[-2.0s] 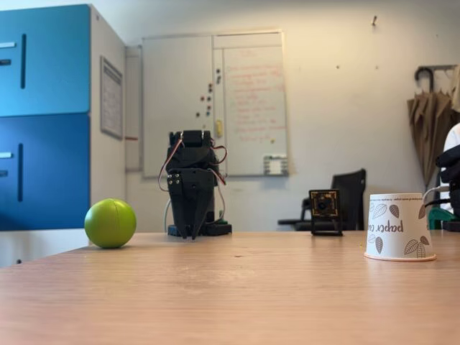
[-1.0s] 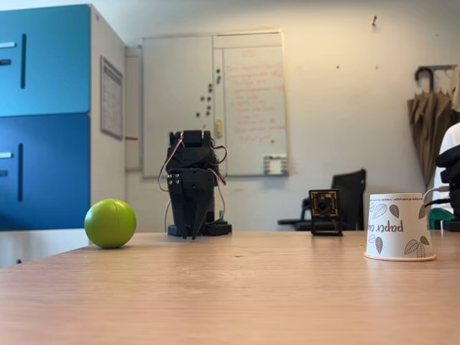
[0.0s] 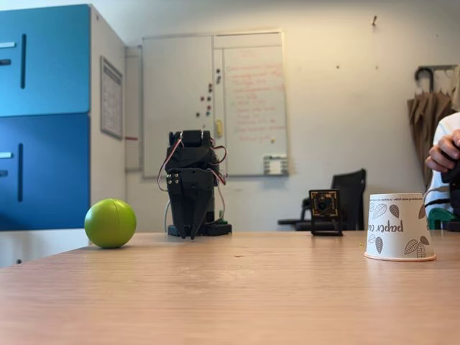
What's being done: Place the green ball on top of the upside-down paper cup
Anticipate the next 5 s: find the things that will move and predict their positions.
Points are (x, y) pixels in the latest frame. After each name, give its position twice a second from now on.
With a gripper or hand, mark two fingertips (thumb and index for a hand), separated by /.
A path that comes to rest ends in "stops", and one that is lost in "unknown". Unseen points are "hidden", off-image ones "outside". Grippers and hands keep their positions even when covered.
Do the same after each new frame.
green ball: (110, 224) (110, 224) (110, 224) (110, 224) (110, 224) (110, 224) (110, 224) (110, 224) (112, 206) (110, 138) (193, 69)
human hand: (457, 139)/(457, 157) (457, 124)/(459, 139) (456, 85)/(459, 103) (457, 60)/(459, 75) (458, 56)/(459, 74) (457, 56)/(458, 73) (458, 53)/(457, 74) (459, 53)/(458, 75) (458, 55)/(458, 75) (457, 62)/(458, 77) outside
gripper: (190, 237)/(189, 237) (192, 236)/(191, 236) (198, 187)/(198, 187) (172, 116)/(171, 116) (144, 157)/(129, 158) (139, 183)/(99, 185) (136, 212)/(95, 212) (134, 230)/(98, 229) (130, 231)/(104, 231) (127, 152)/(95, 155) (209, 51)/(169, 53)

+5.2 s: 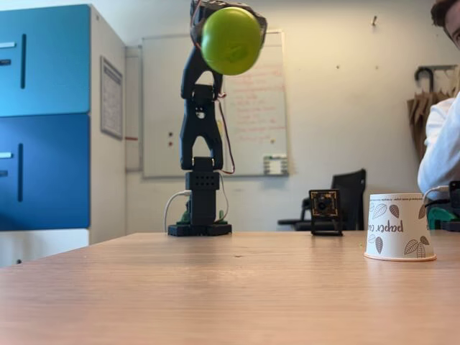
green ball: (231, 41) (326, 70) (382, 109) (397, 147) (395, 164) (388, 166) stops
human hand: outside outside outside outside outside outside outside outside (458, 74)/(459, 90) (458, 97)/(459, 117) (457, 125)/(458, 147)
gripper: (258, 47)/(218, 46) (347, 77)/(315, 74) (407, 113)/(385, 111) (416, 151)/(394, 153) (417, 172)/(393, 175) (406, 174)/(373, 179) (404, 148)/(370, 152) (409, 68)/(379, 66) (301, 16)/(282, 15) (195, 134)/(195, 134) (195, 220)/(195, 220)

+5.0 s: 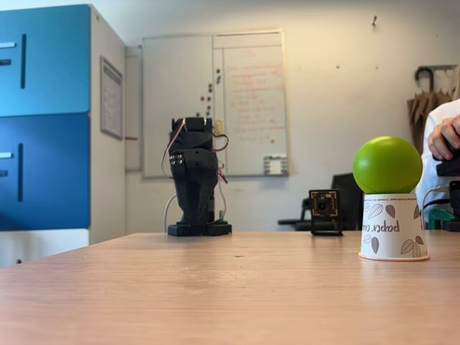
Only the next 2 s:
human hand: (457, 125)/(458, 147) (457, 102)/(456, 116) (458, 79)/(454, 86) outside outside
gripper: (195, 220)/(195, 220) (197, 237)/(197, 237) stops

